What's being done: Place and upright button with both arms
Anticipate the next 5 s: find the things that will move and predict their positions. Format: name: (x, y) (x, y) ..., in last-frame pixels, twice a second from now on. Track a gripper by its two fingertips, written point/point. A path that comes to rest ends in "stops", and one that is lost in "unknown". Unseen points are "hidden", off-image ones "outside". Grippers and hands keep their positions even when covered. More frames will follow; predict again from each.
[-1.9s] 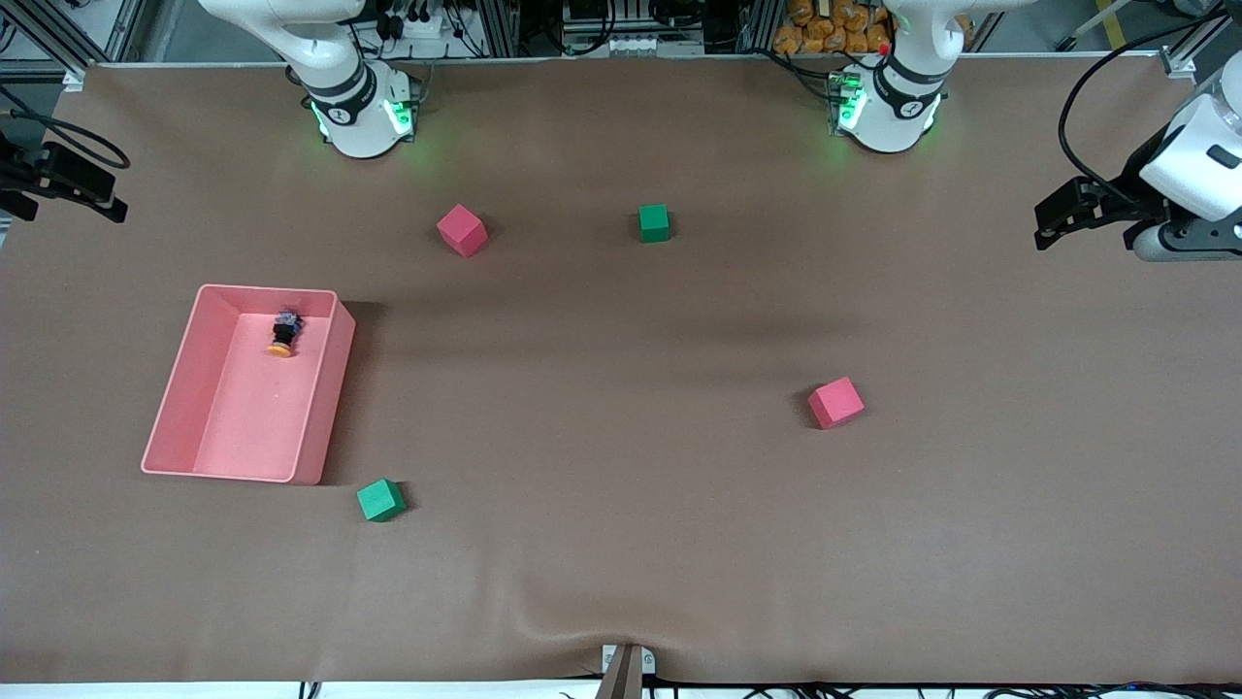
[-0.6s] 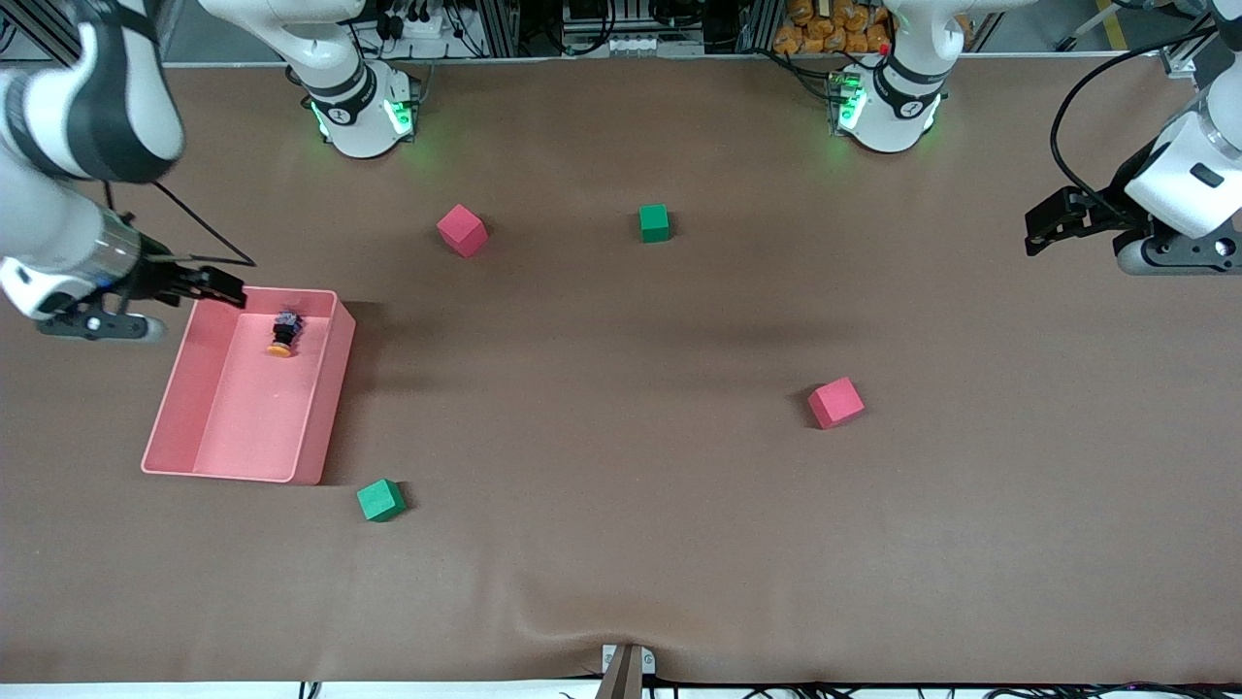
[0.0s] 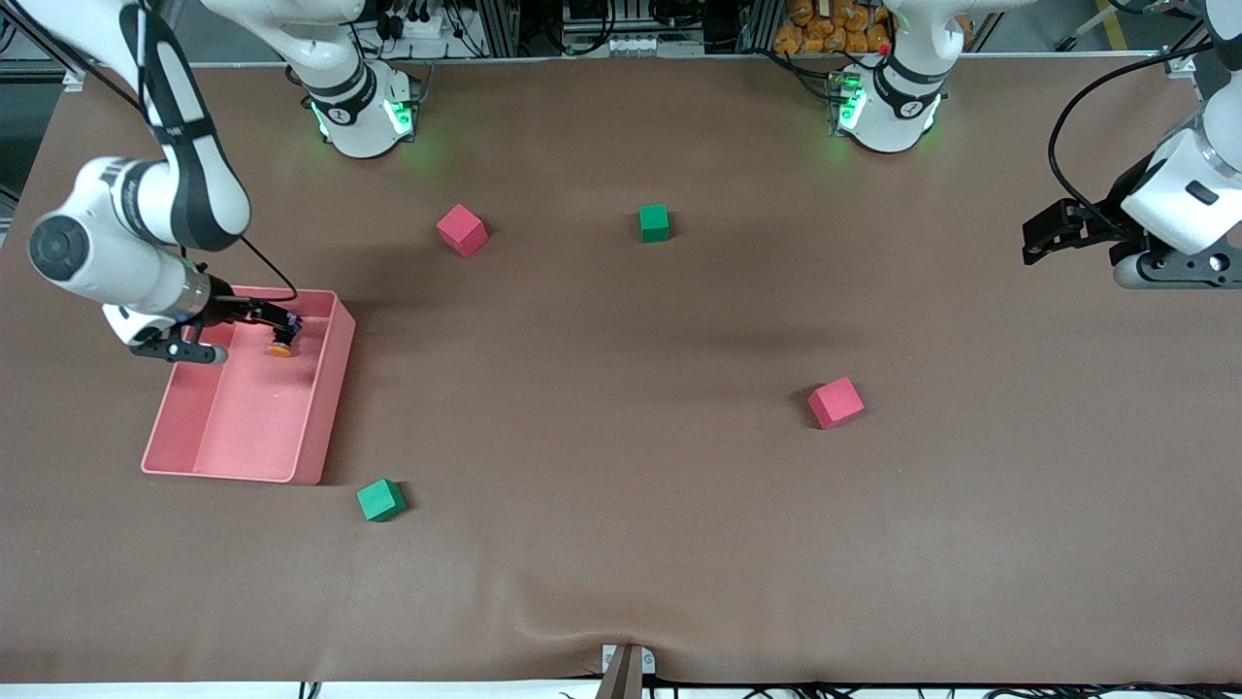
black push button with orange cap: (283, 334) (283, 334) (283, 334) (284, 334) (286, 334) (281, 335) (245, 344) (244, 360) (356, 368) hidden hidden
robot's left gripper: (1029, 259)/(1109, 259) (1033, 259)/(1113, 259) (1036, 260)/(1117, 259) (1037, 263)/(1118, 262) (1042, 264)/(1123, 262) (1043, 264)/(1124, 262) (1043, 265)/(1124, 262) (1061, 265)/(1142, 263) stops
robot's right gripper: (233, 318)/(283, 323) (247, 329)/(293, 332) (258, 330)/(303, 332) (263, 331)/(308, 332) (269, 332)/(308, 332) (286, 333)/(306, 333) (252, 345)/(274, 344) (216, 367)/(242, 360) (344, 381)/(366, 365) (510, 369)/(530, 355) (581, 365)/(602, 356)

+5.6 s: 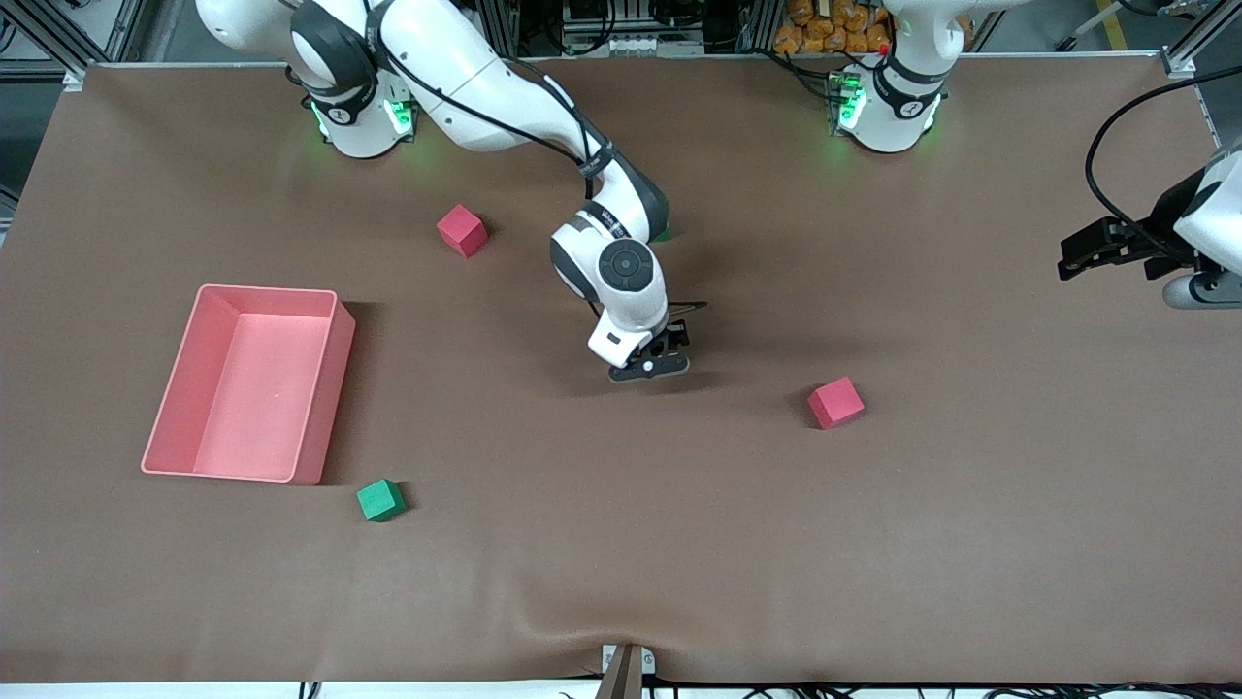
robot's left gripper: (1065, 274)/(1145, 272) (1053, 284)/(1131, 283) (1002, 301)/(1073, 305) (826, 340)/(888, 347) (726, 350)/(784, 356) (675, 349)/(729, 353) (649, 358)/(700, 363) (636, 351)/(680, 356) (633, 348)/(674, 350) (635, 346)/(671, 347) (641, 345)/(663, 346)
robot's right gripper: (639, 354)/(659, 351) (632, 360)/(680, 353) (566, 387)/(622, 385) (458, 396)/(518, 388) (334, 396)/(397, 382) (128, 343)/(203, 330) (64, 260)/(140, 252) (62, 222)/(137, 223) (44, 214)/(121, 216) stops

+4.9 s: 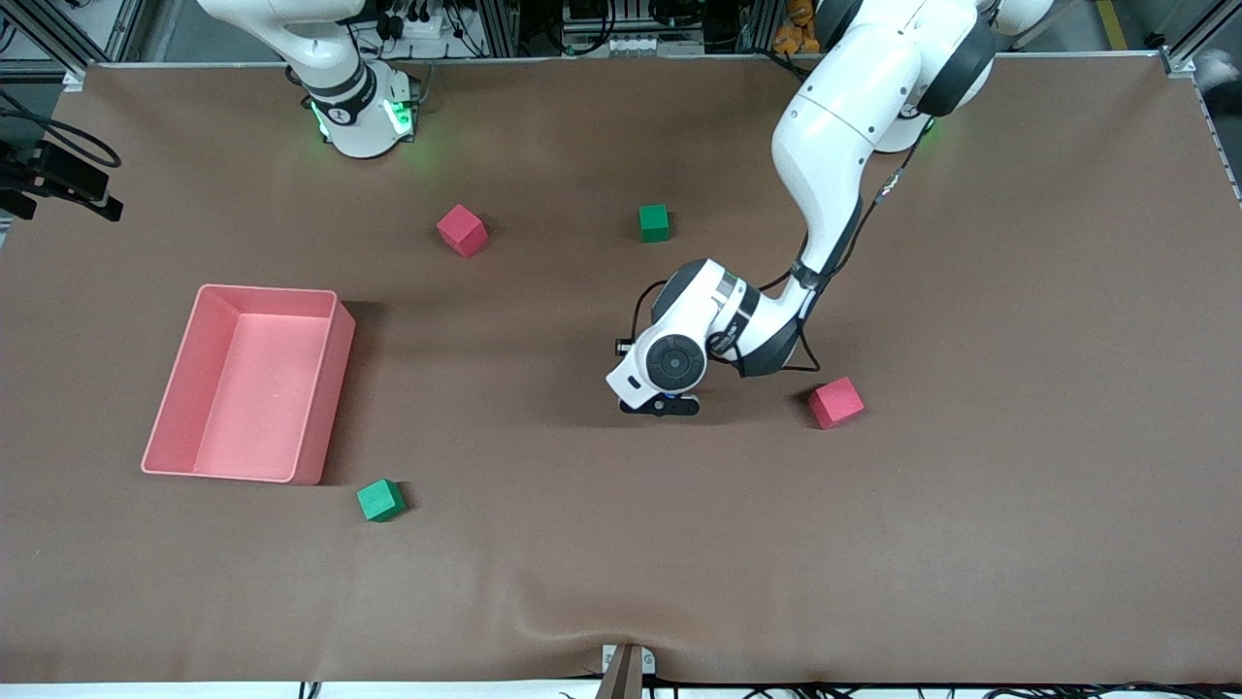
black push button with orange cap: hidden hidden hidden (614, 385) (600, 398) (606, 404) stops
robot's left gripper: (641, 345)/(663, 346) (637, 351)/(659, 349) (615, 370)/(638, 364) (589, 386)/(612, 379) (577, 403)/(600, 395) (577, 412)/(601, 407) (600, 419)/(623, 414) (601, 416)/(624, 411) (583, 412)/(633, 398) (577, 373)/(626, 351) (582, 365)/(634, 338)

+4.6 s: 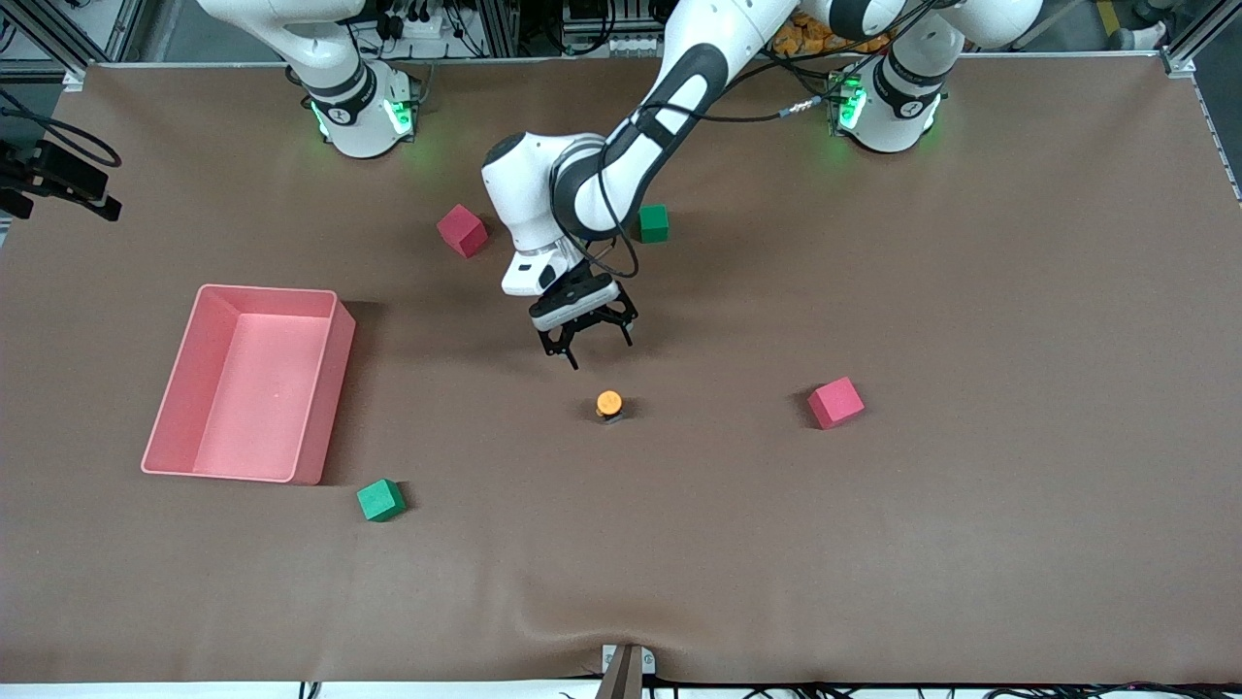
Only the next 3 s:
robot's left gripper: (577, 366)/(626, 344) (597, 367)/(650, 338) (704, 392)/(759, 351) (836, 422)/(893, 376) (966, 382)/(1036, 347) (1046, 314)/(1128, 299) (1021, 250)/(1102, 243)

